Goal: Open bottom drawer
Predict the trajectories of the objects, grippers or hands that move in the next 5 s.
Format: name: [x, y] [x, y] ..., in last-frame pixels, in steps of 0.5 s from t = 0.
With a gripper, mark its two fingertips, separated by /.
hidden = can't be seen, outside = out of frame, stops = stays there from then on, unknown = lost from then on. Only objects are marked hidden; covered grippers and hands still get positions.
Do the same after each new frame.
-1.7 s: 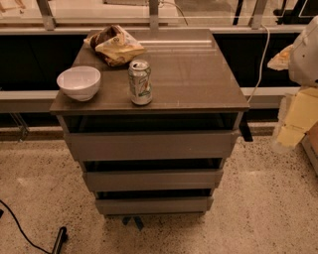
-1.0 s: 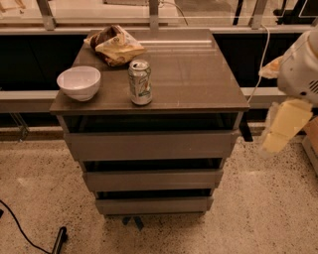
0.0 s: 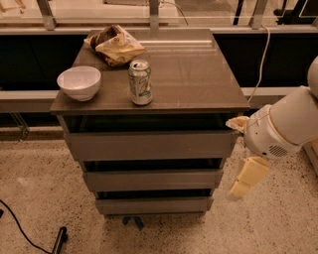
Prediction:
robot gripper: [227, 123]/[232, 198] [224, 142]/[227, 214] [218, 151]/[218, 216] [213, 153]/[209, 213] [206, 155]/[202, 213] [199, 158]/[196, 214] [191, 161]/[189, 215] [186, 167]/[186, 219] [184, 180]/[185, 221] [182, 191]/[182, 221] [180, 193]/[178, 222]

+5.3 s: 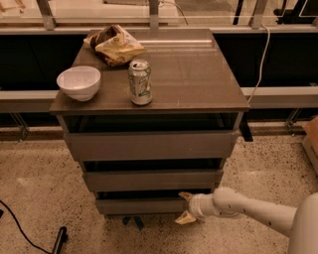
grey drawer: [154, 203] [154, 203] [154, 203] [154, 203] [154, 203] [154, 204] [154, 206] [154, 212] stops
robot gripper: [179, 194]/[176, 222] [180, 196]/[176, 223] [180, 197]/[175, 222] [181, 196]/[175, 220] [181, 193]/[173, 216] [179, 195]/[173, 216] [177, 199]/[173, 216] [176, 213]/[174, 226] [181, 218]/[177, 243] [187, 217]/[185, 252] [187, 215]/[184, 252]

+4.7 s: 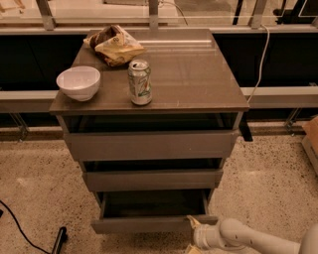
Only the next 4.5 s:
grey drawer: [155, 214] [155, 214] [155, 214] [155, 214] [155, 214] [155, 217] [155, 221] [155, 224] stops
robot gripper: [188, 216]/[185, 252] [187, 214]/[183, 252] [187, 210]/[183, 251] [185, 207]/[181, 244] [180, 212]/[178, 232] [179, 218]/[179, 235] [178, 229]/[180, 247] [178, 232]/[182, 252] [181, 224]/[185, 252] [185, 219]/[187, 252]

